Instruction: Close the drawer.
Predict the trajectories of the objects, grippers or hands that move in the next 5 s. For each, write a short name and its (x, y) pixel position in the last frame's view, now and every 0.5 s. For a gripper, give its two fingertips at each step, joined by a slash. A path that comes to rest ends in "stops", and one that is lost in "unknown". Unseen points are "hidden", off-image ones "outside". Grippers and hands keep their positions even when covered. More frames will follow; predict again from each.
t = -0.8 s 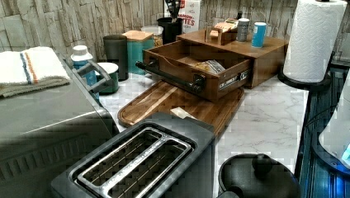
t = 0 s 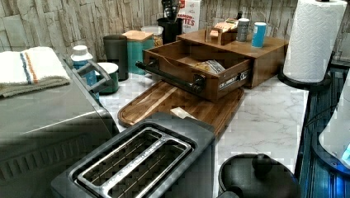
wooden drawer with black handle: (197, 69) (197, 69) (197, 69) (197, 69) (197, 69) (197, 69) (201, 67) (207, 64) (215, 61) (226, 56) (229, 55)
black robot gripper: (169, 23)/(172, 23) (162, 33)/(164, 33) (147, 48)/(150, 48) (145, 65)/(148, 65) (151, 78)/(155, 78) (158, 91)/(161, 90) (166, 88)/(169, 88) (174, 81)/(177, 81) (184, 74)/(187, 74) (197, 68)/(200, 68) (200, 67)/(203, 67)

